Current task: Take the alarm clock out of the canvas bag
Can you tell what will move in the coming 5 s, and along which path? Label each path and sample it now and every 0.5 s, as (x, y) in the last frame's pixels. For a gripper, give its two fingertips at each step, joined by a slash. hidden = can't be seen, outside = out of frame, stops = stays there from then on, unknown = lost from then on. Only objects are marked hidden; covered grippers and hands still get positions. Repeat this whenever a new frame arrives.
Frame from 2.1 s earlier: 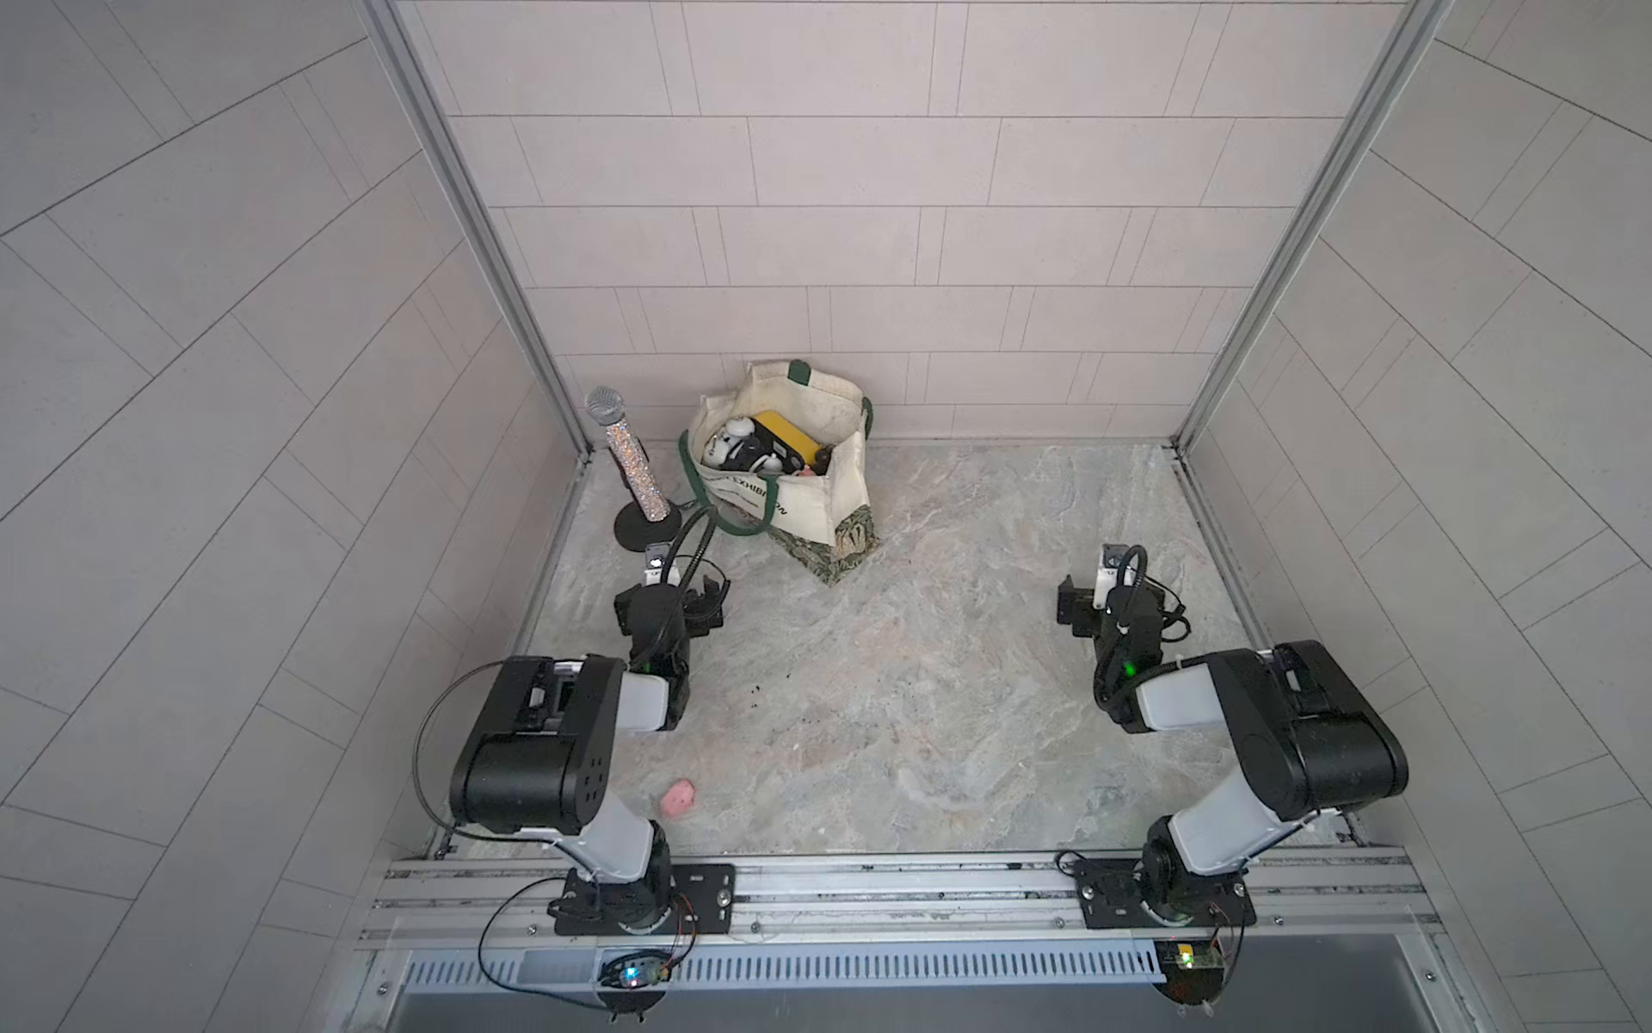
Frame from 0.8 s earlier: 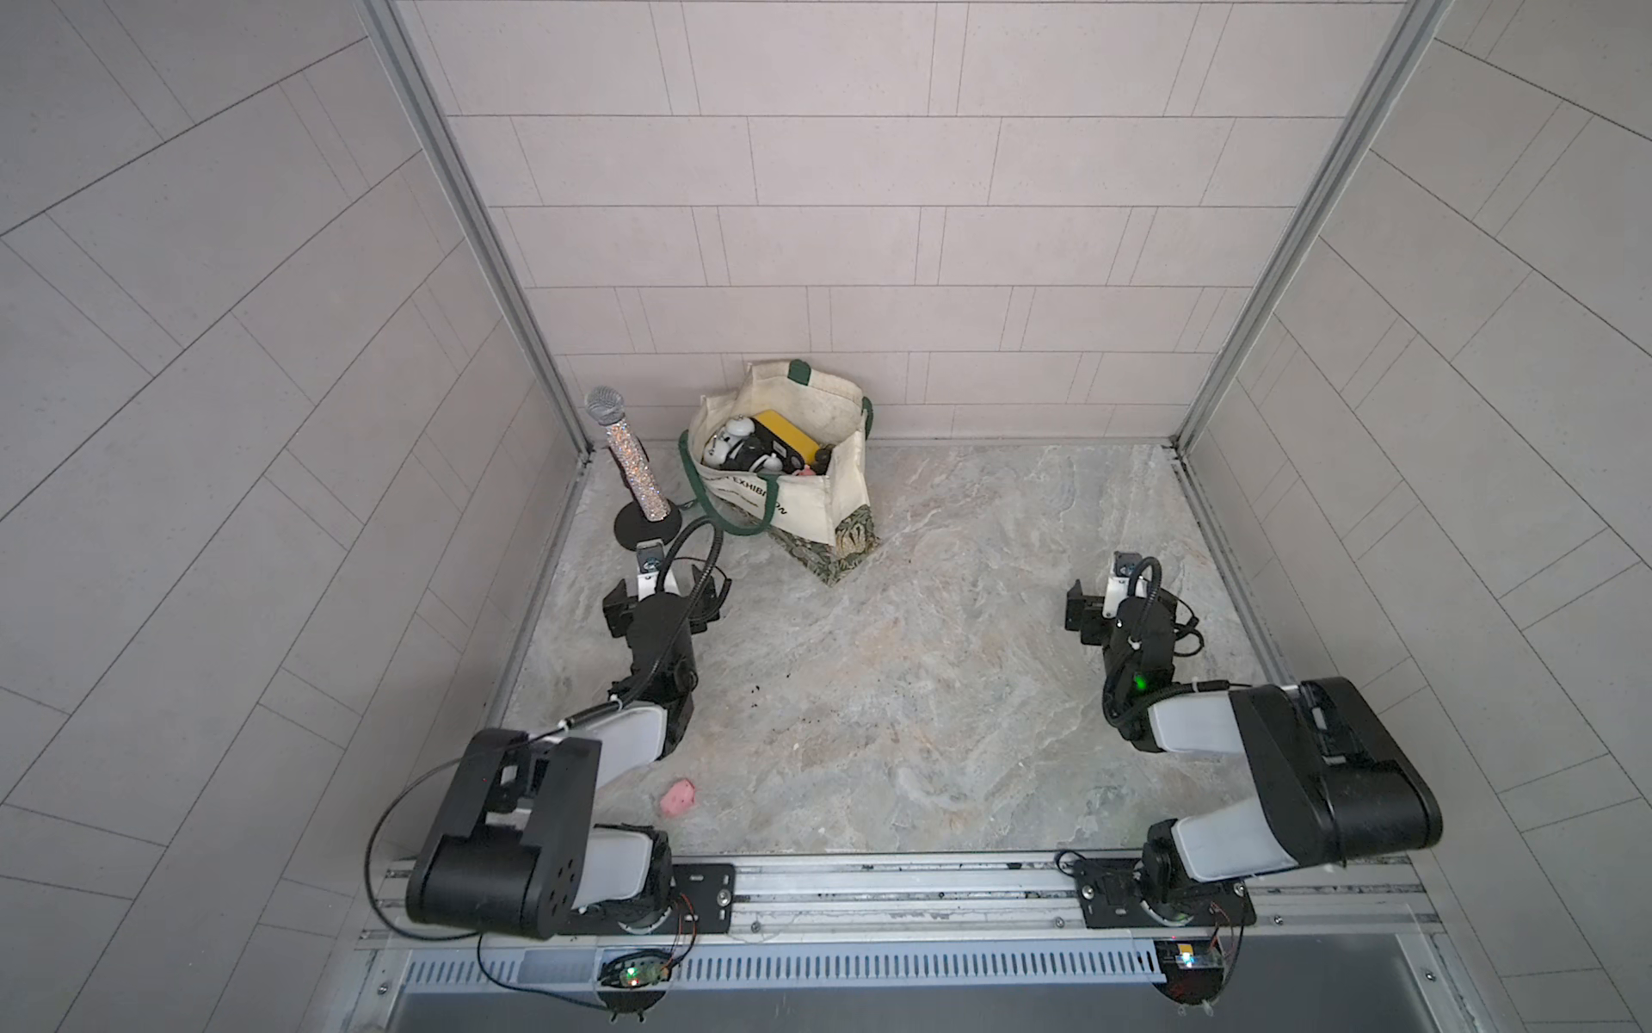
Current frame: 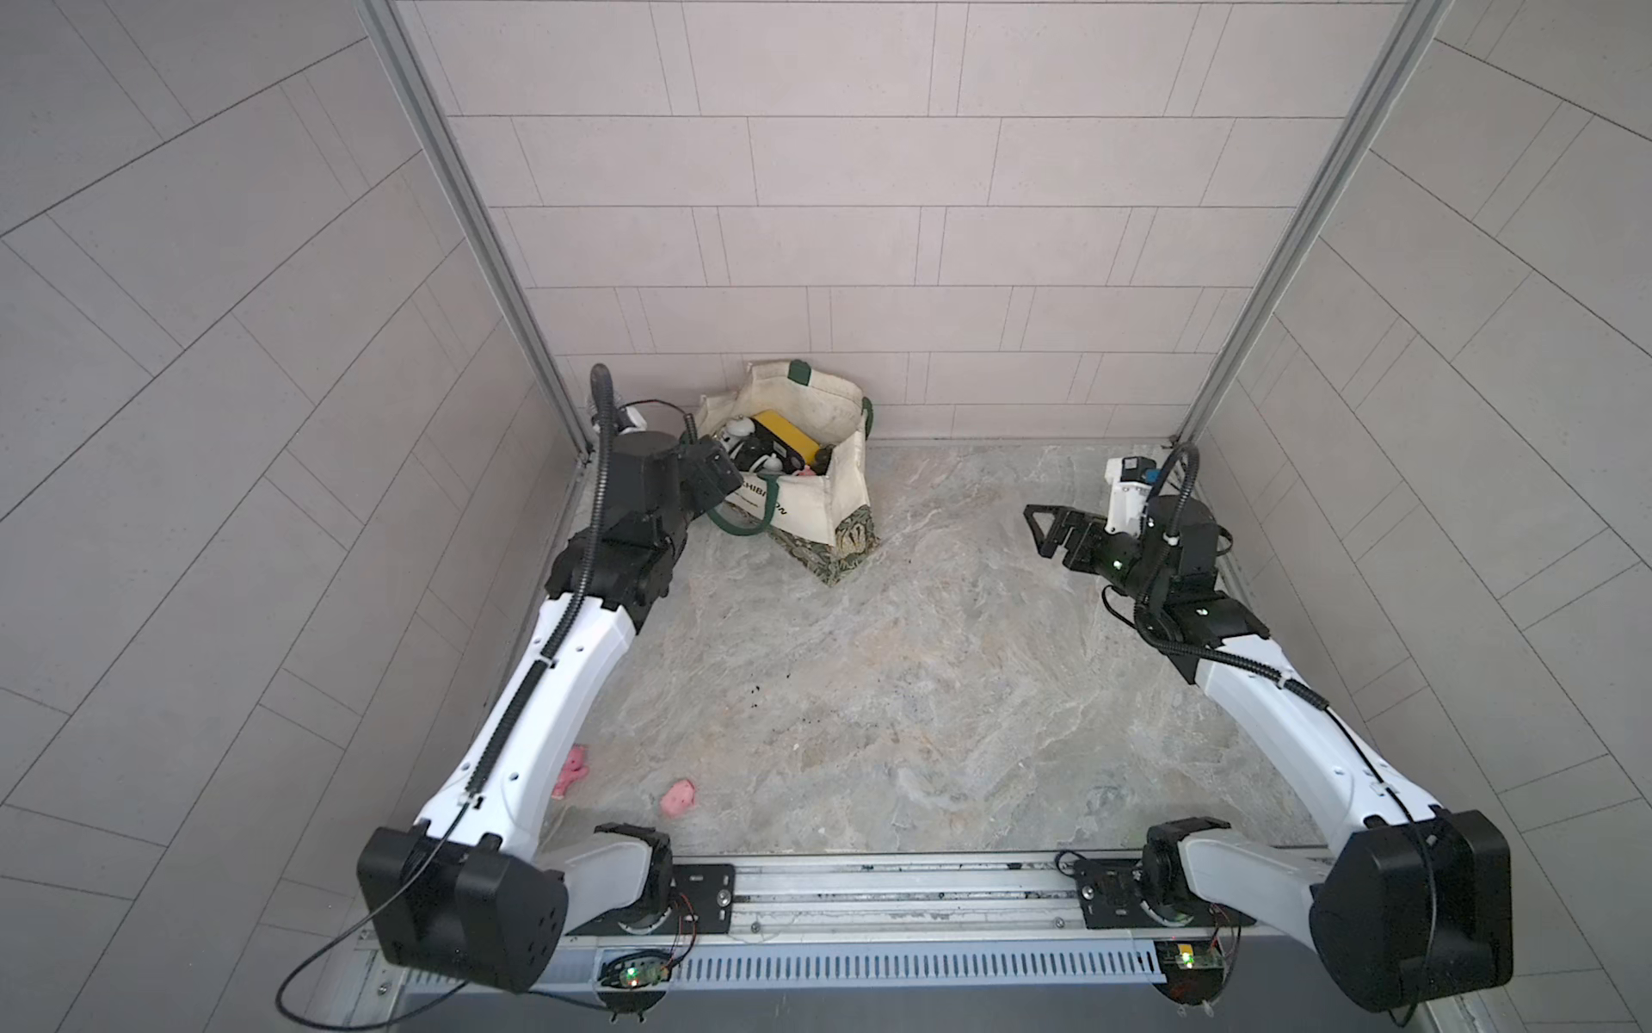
cream canvas bag with green handles: (785, 467) (785, 467) (785, 467) (799, 477) (847, 529) (897, 595) (889, 614) (881, 633) (871, 637) (853, 638) (844, 640)
yellow square alarm clock: (790, 444) (790, 444) (790, 444) (800, 452) (845, 496) (899, 554) (904, 574) (909, 594) (917, 606) (915, 625) (911, 635)
black round alarm clock: hidden hidden hidden hidden hidden hidden hidden (911, 653) (905, 656) (879, 671) (865, 679)
pink alarm clock: hidden hidden (798, 478) (803, 492) (845, 546) (876, 616) (868, 634) (860, 651) (851, 648) (831, 644) (821, 646)
white round clock: (767, 467) hidden hidden hidden hidden (864, 589) (862, 603) (860, 617) (856, 616) (845, 612) (839, 612)
black and white clock: (738, 444) hidden hidden hidden hidden (855, 542) (857, 554) (859, 566) (870, 566) stops
left gripper: (713, 455)/(741, 475) (749, 455)/(774, 483) (772, 465)/(782, 493) (776, 492)/(781, 499) (809, 539)/(814, 547) (831, 590)/(833, 598) (816, 596)/(818, 604) (801, 602)/(804, 610) (801, 587)/(804, 595) (805, 574)/(809, 581) (805, 573)/(810, 578)
right gripper: (1025, 511)/(1061, 509) (971, 560)/(996, 553) (971, 555)/(996, 550) (971, 555)/(999, 547) (984, 536)/(1009, 527) (982, 544)/(1007, 531) (965, 564)/(997, 541) (947, 583)/(987, 551) (932, 605)/(977, 565) (911, 649)/(950, 594) (898, 675)/(930, 623)

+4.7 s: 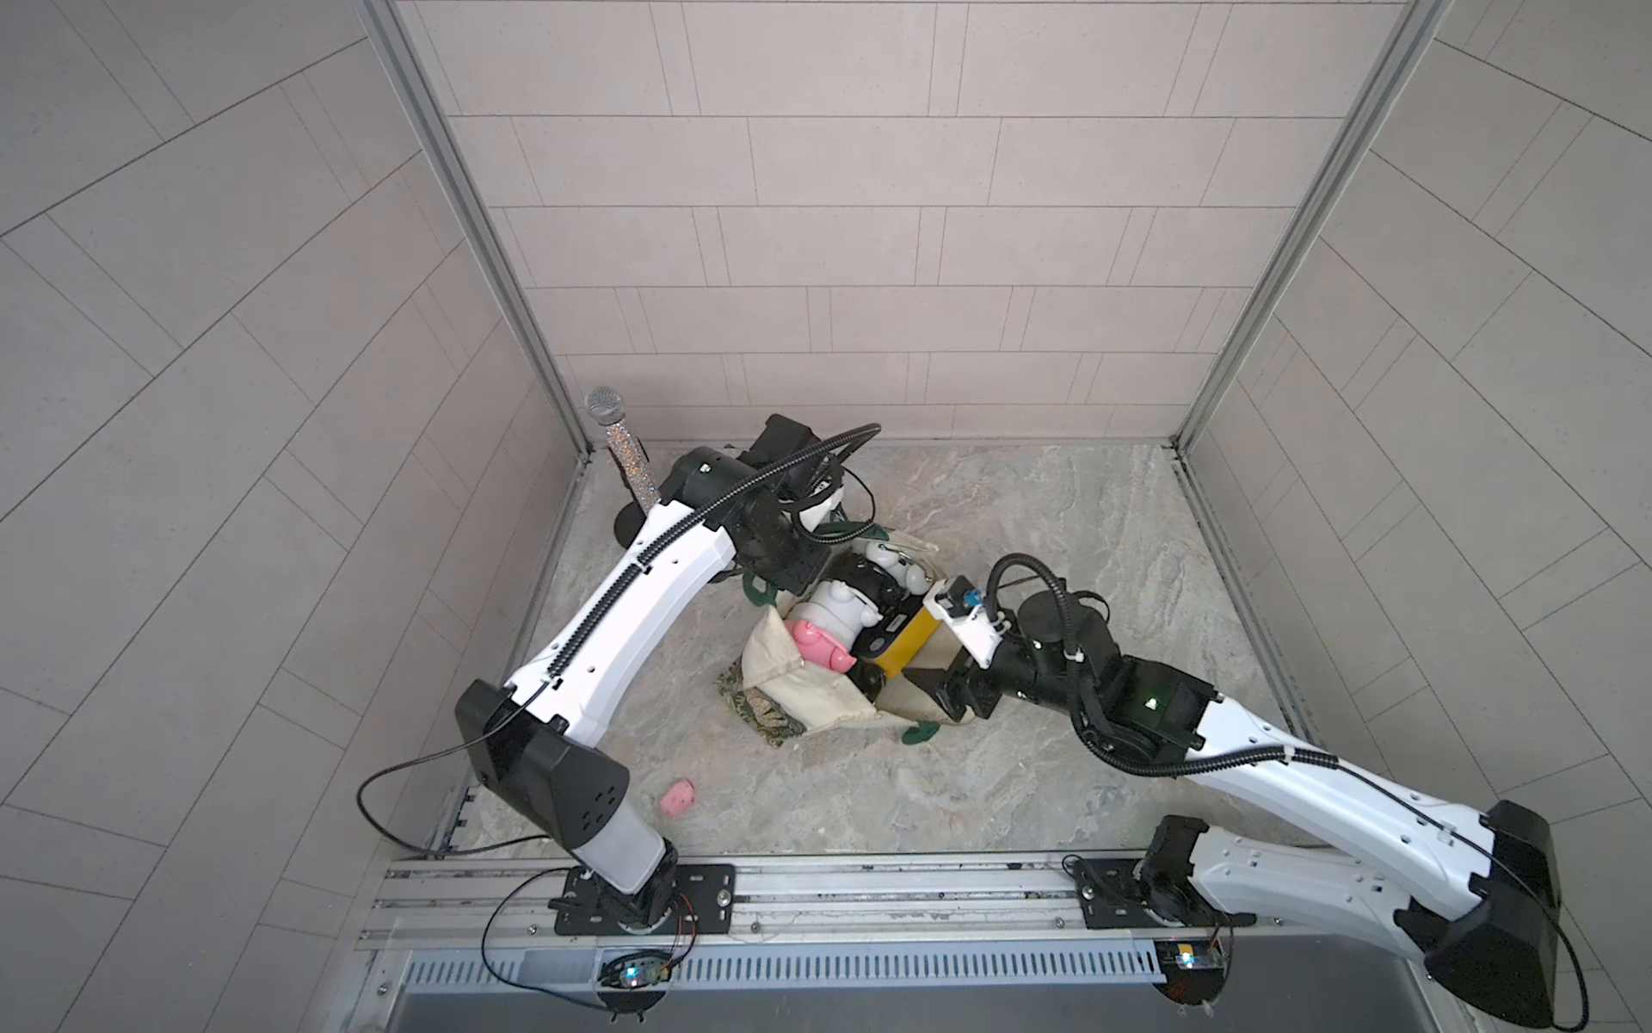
yellow square alarm clock: (911, 635) (911, 635) (914, 638) (914, 638) (909, 636) (897, 635) (888, 635) (892, 635) (888, 637) (885, 646) (886, 659)
black round alarm clock: (865, 679) (865, 679) (870, 682) (872, 682) (871, 680) (861, 678) (849, 677) (849, 678) (844, 679) (834, 688) (830, 695)
right gripper: (901, 671)/(934, 609) (896, 677)/(927, 633) (878, 666)/(903, 630) (876, 661)/(894, 632) (872, 654)/(884, 630) (868, 651)/(877, 626) (870, 648)/(872, 625) (874, 648)/(872, 625) (873, 648)/(869, 625) (875, 655)/(870, 632) (881, 667)/(876, 643)

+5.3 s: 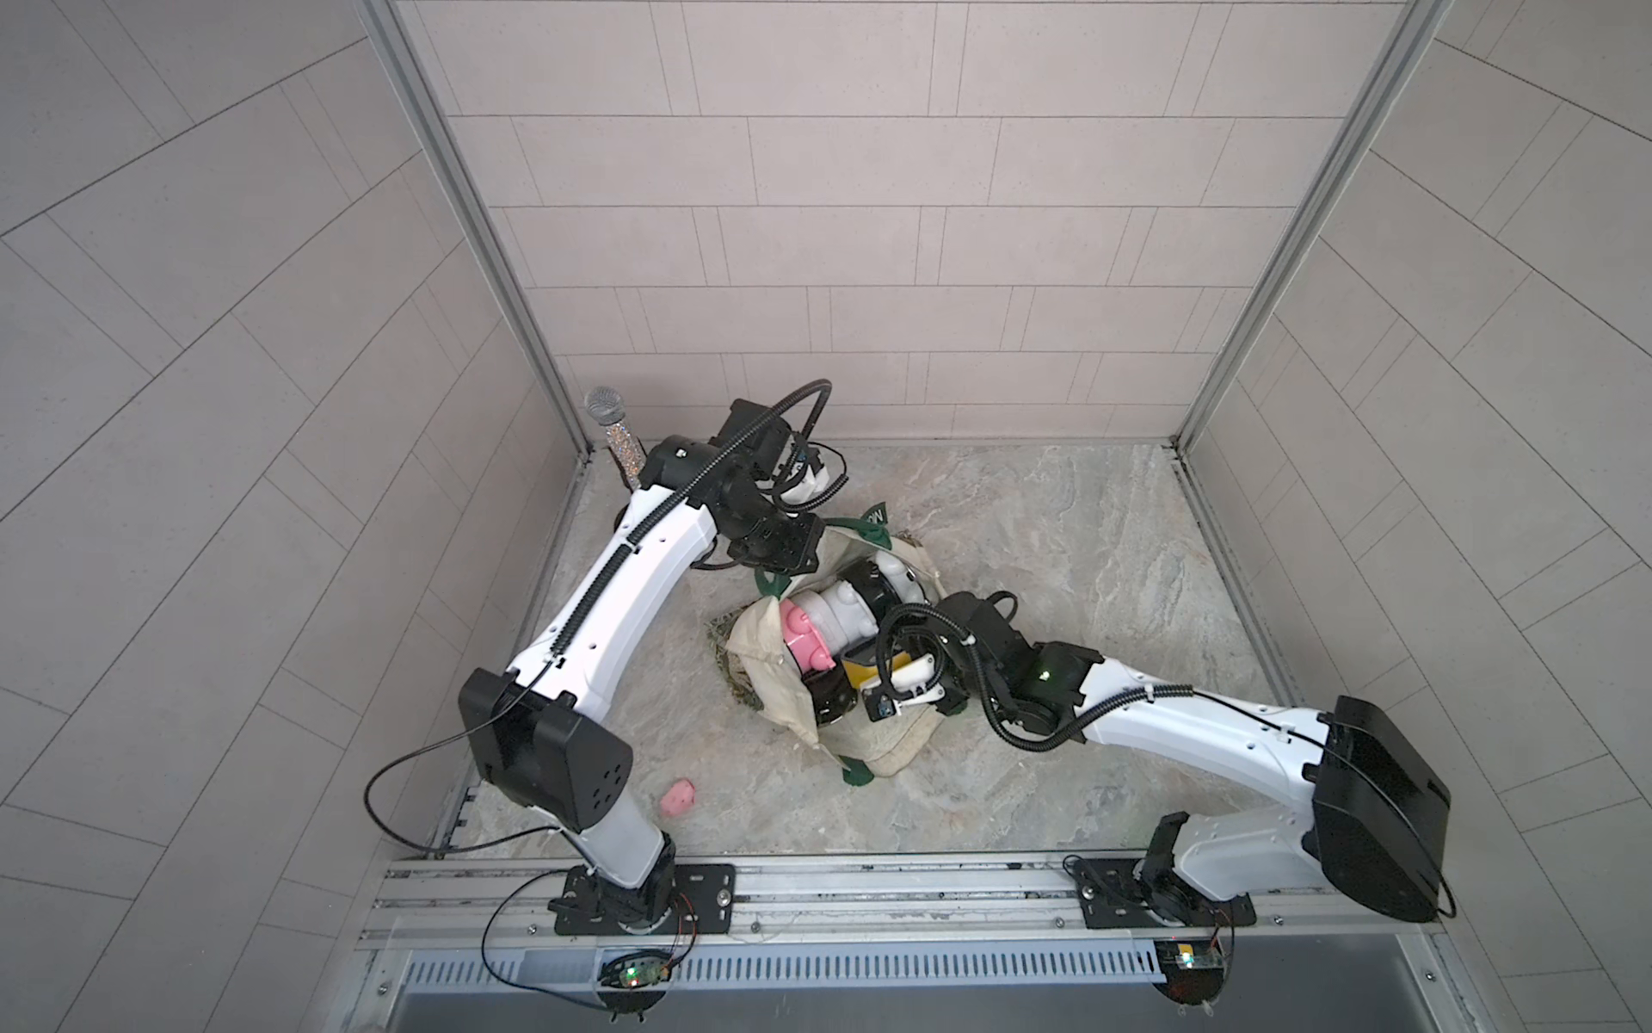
yellow square alarm clock: (888, 666) (893, 642) (924, 577) (1030, 480) (1105, 522) (1109, 564) (1107, 568) (1105, 577) (1105, 582) (1108, 587) (1113, 594)
right gripper: (885, 674)/(880, 651) (892, 651)/(886, 621) (919, 590)/(919, 557) (1021, 500)/(1050, 481) (1093, 516)/(1122, 518) (1104, 551)/(1125, 569) (1102, 555)/(1123, 573) (1100, 566)/(1123, 581) (1101, 566)/(1124, 584) (1110, 571)/(1130, 586) (1128, 569)/(1147, 578)

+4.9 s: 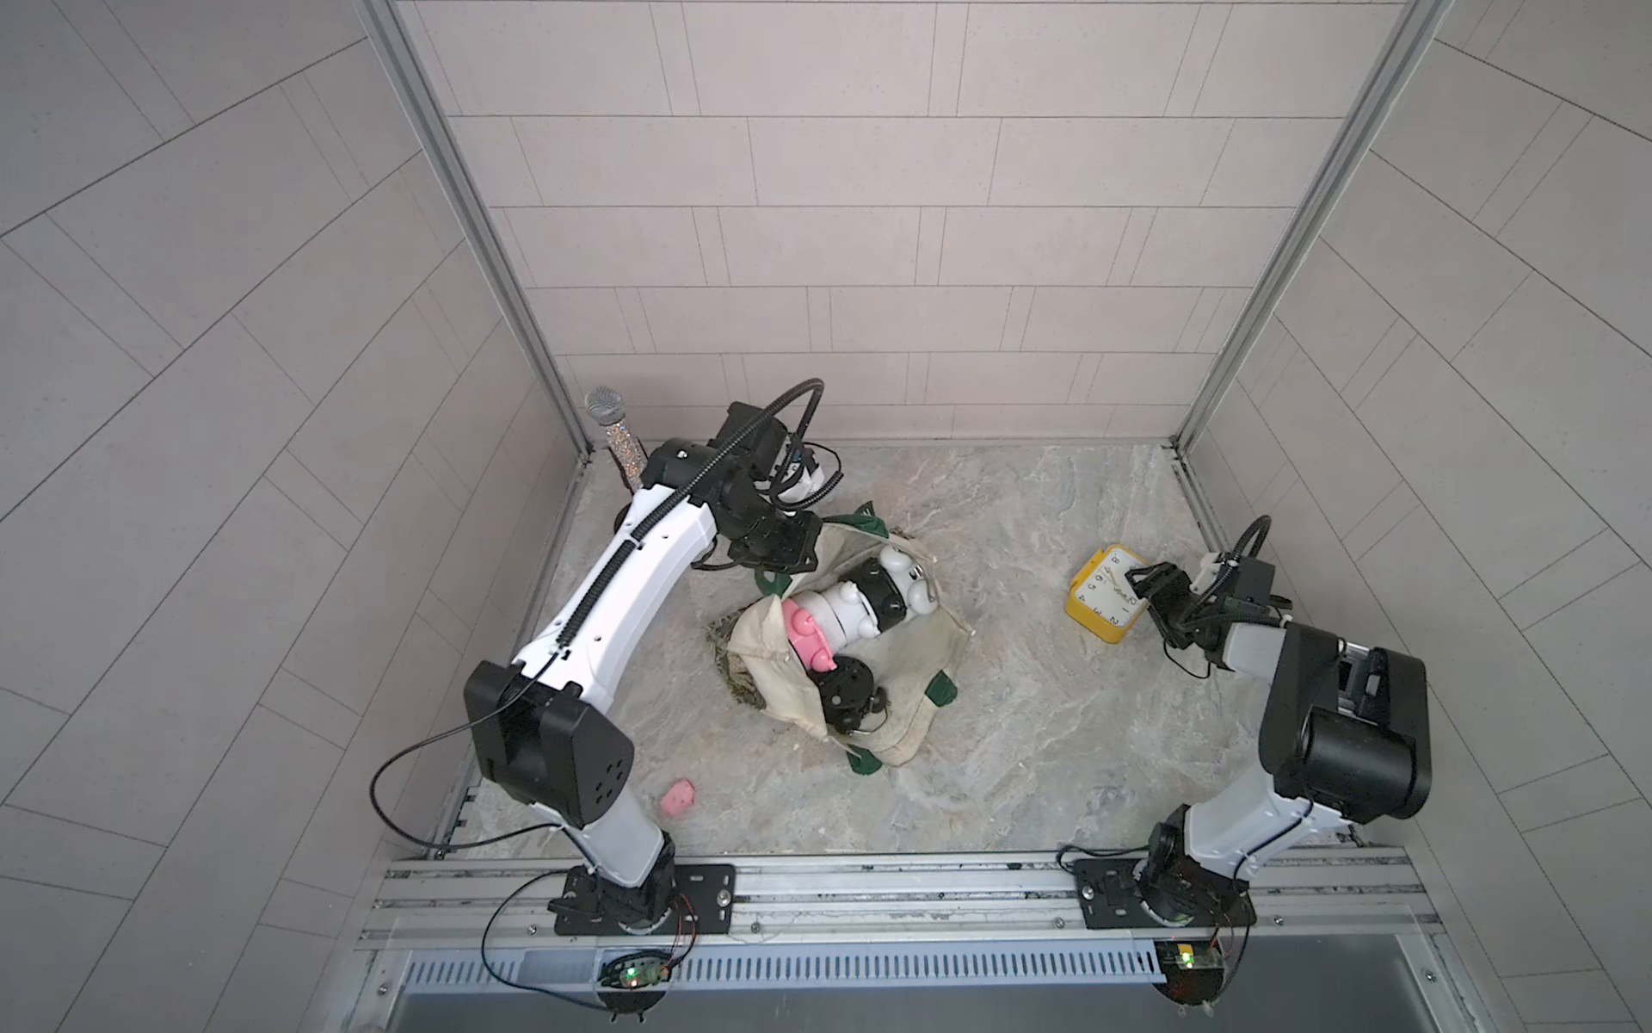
right gripper: (1126, 573)/(1144, 584) (1147, 540)/(1167, 543) (1155, 509)/(1175, 511) (1156, 478)/(1177, 483) (1034, 478)/(1060, 481) (951, 582)/(975, 557) (896, 700)/(916, 646) (875, 723)/(880, 669) (860, 721)/(865, 677) (850, 722)/(857, 679) (844, 720)/(852, 682)

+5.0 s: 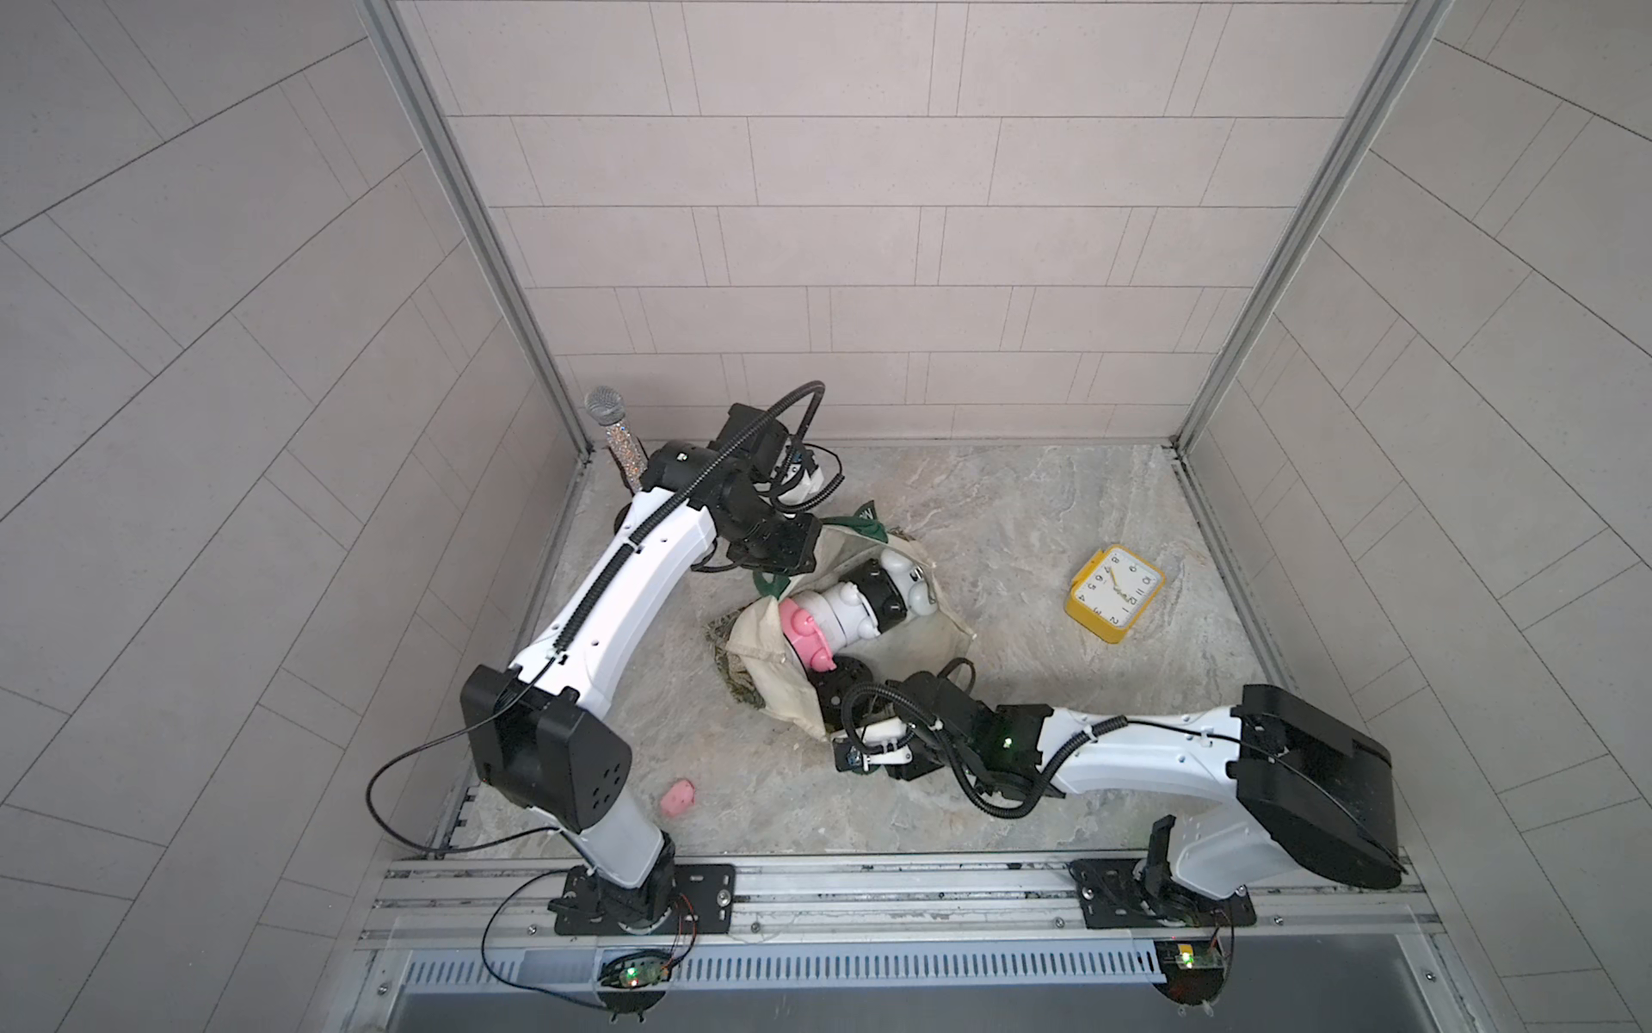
black round alarm clock: (844, 695) (839, 690) (836, 687) (836, 681) (836, 679) (844, 682) (862, 687) (872, 655) (940, 559) (1039, 485) (1031, 509)
right gripper: (844, 721)/(852, 682) (839, 710)/(849, 682) (839, 700)/(847, 679) (845, 689)/(849, 673) (847, 687)/(849, 671) (857, 690)/(860, 674) (875, 692)/(878, 677) (890, 665)/(892, 650) (968, 574)/(973, 559) (1067, 503)/(1070, 490) (1055, 525)/(1057, 512)

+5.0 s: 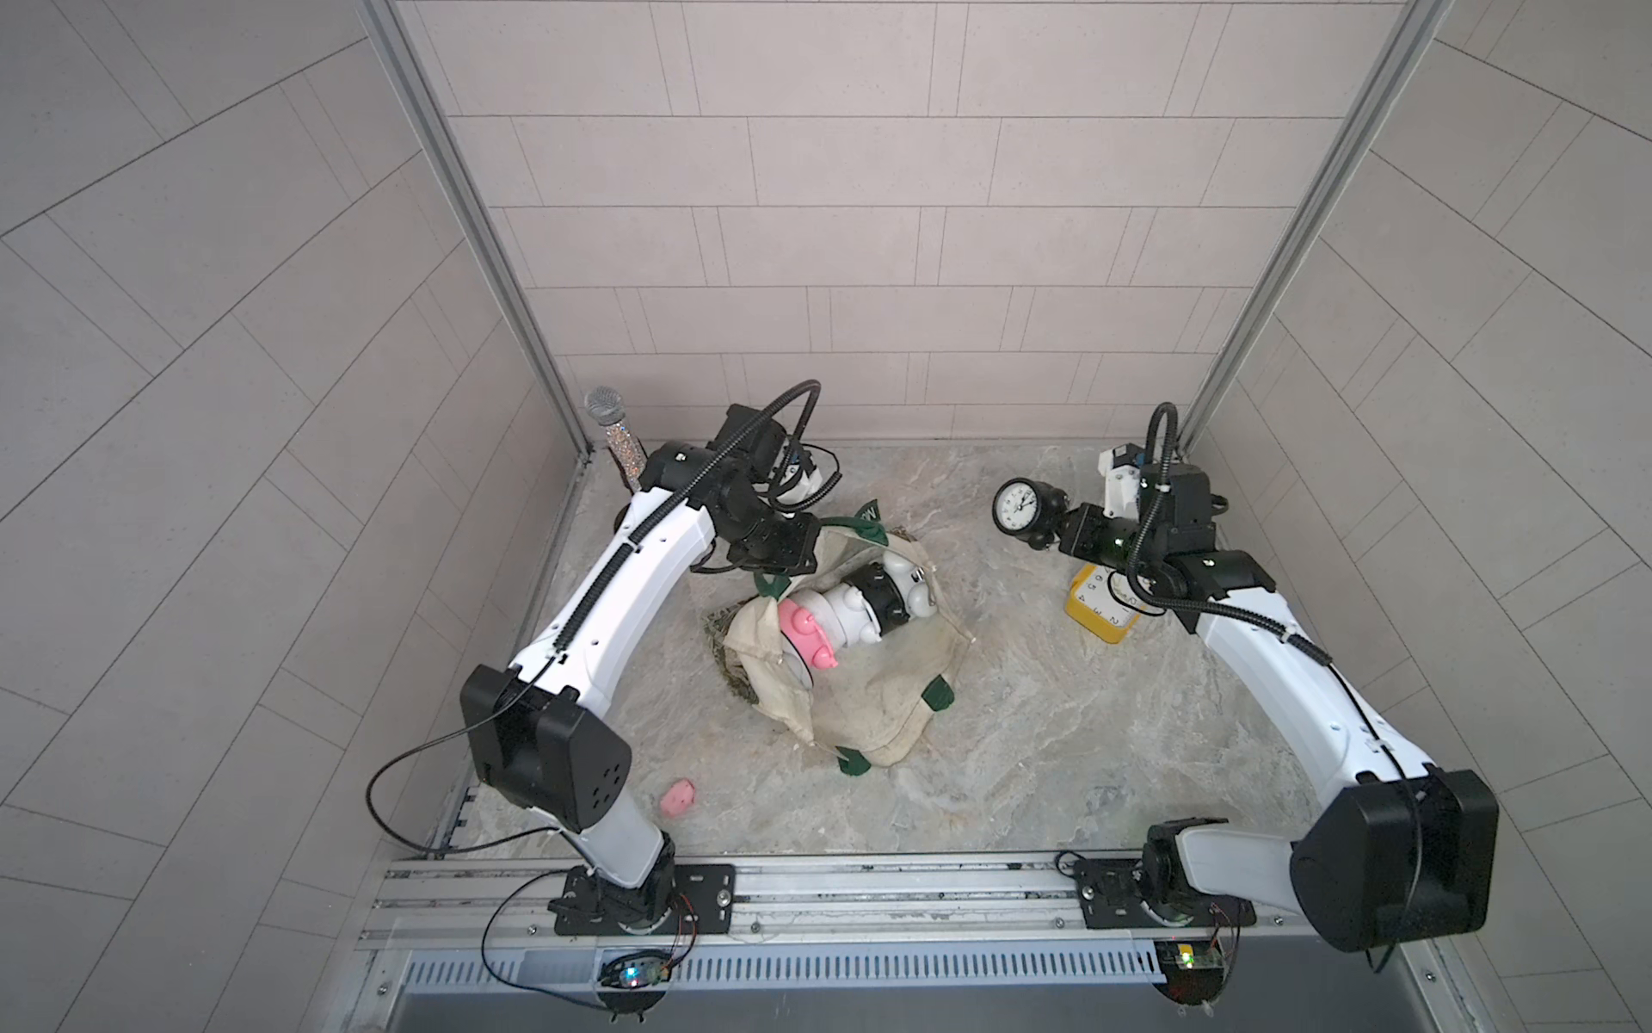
black round alarm clock: (1030, 511) (1014, 532) (1022, 553) stops
right gripper: (1053, 527)/(1056, 514) (1035, 542)/(1040, 532) (1043, 560)/(1045, 547) (1041, 560)/(1045, 545) (1035, 566)/(1043, 542) (1032, 568)/(1043, 542) (1053, 566)/(1043, 547) (1079, 496)/(1092, 486) (1021, 509)/(1038, 495) (947, 545)/(965, 529) (876, 575)/(897, 557)

